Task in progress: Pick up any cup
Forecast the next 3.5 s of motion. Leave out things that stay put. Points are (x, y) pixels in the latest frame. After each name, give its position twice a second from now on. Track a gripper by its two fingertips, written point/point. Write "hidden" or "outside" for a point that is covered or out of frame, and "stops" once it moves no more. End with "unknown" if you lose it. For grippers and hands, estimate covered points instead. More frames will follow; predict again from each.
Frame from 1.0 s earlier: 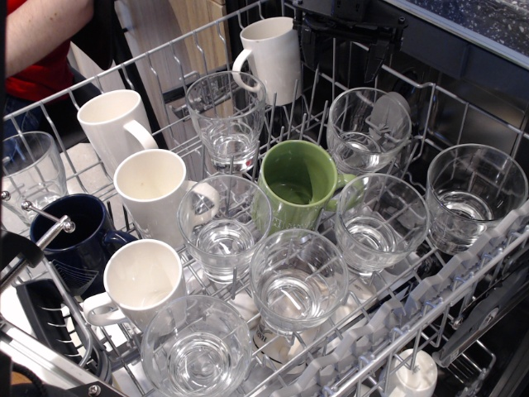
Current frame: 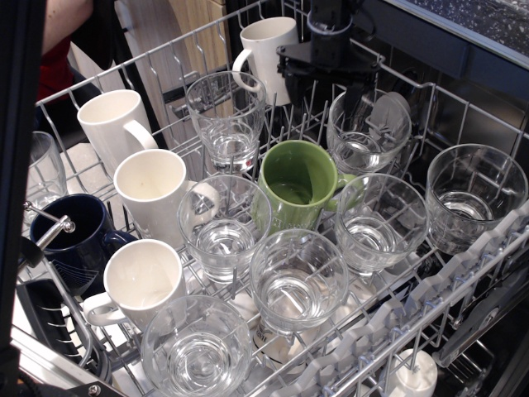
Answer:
clear drinking glass: (367, 135) (367, 135) (367, 135) (367, 135) (368, 134) (364, 137) (368, 131) (379, 75)
black robot gripper: (295, 107)/(348, 117) (298, 123)/(353, 133) (305, 128)/(358, 140) (317, 136)/(347, 142) (322, 135)/(340, 136) (317, 135)/(335, 136) (322, 130)/(338, 129) (326, 67)/(344, 66)

